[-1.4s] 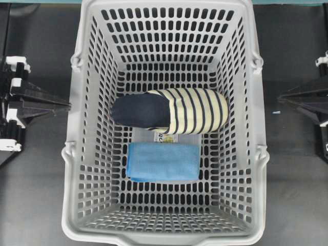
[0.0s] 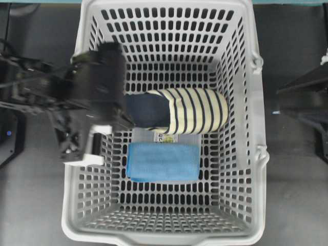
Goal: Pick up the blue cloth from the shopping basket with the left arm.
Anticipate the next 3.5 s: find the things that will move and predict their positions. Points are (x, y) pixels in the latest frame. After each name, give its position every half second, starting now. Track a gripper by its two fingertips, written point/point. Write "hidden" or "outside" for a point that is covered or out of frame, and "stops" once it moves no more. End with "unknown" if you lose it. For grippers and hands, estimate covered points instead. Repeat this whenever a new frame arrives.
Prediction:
blue cloth: (163, 162) (163, 162) (163, 162) (163, 162) (163, 160) (164, 154) (160, 137) (159, 134)
left gripper: (109, 92)/(98, 149) (141, 115)/(133, 169) (155, 131)/(149, 180) (158, 141)/(153, 181) (156, 147)/(153, 170) (152, 146)/(150, 154) (145, 128)/(143, 136) (143, 125)/(142, 132)
right gripper: (277, 91)/(280, 109) (276, 83)/(279, 112) (276, 80)/(279, 113) (276, 80)/(279, 113) (276, 80)/(279, 113) (276, 80)/(280, 113) (279, 79)/(283, 112) (280, 78)/(283, 112)

